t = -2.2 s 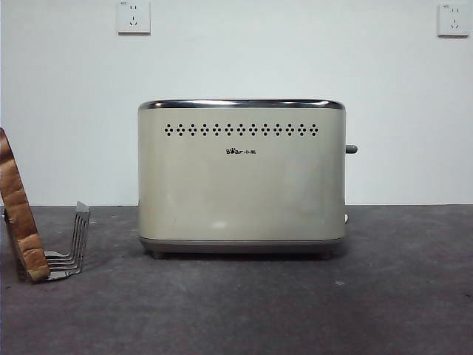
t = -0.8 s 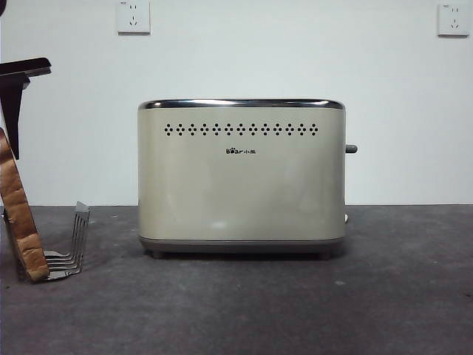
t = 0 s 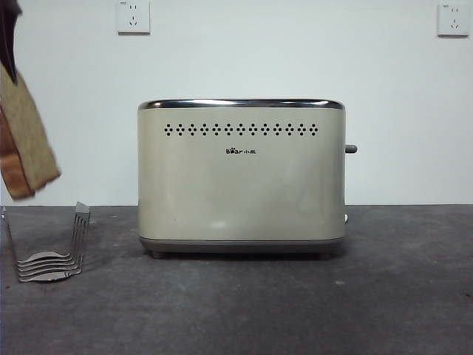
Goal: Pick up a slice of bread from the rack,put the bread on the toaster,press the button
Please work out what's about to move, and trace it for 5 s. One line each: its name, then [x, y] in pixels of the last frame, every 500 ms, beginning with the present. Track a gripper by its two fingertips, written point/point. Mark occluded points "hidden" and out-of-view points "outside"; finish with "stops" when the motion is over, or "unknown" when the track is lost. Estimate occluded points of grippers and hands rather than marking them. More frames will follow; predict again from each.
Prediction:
slice of bread: [13, 126] [61, 2] [156, 4] [206, 21] [219, 48] [223, 80] [232, 115] [235, 121] [236, 117] stops
left gripper: [16, 84]/[1, 83] outside outside outside outside [223, 51]/[225, 49] [242, 86]/[242, 83] [249, 95]/[249, 91] [248, 100]/[250, 92] outside outside

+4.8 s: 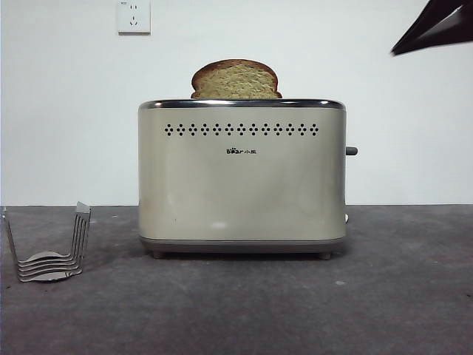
slice of bread: [236, 117] [236, 117] [236, 117] [236, 126] [236, 150] [236, 151] [236, 151] [236, 154] [236, 155] [236, 146] [236, 119]
gray toaster lever: [351, 151] [351, 151] [351, 151] [351, 161] [351, 186] [351, 189] [351, 189] [350, 192] [350, 192] [350, 176] [351, 153]
right gripper: [391, 51]/[393, 55] [355, 92]/[357, 95] [345, 129]/[347, 133] [345, 151]/[347, 155] [345, 178]/[347, 181] [347, 180]/[349, 183] [345, 180]/[347, 184] [344, 183]/[347, 187] [344, 183]/[346, 186] [344, 166]/[346, 170] [353, 116]/[356, 119]

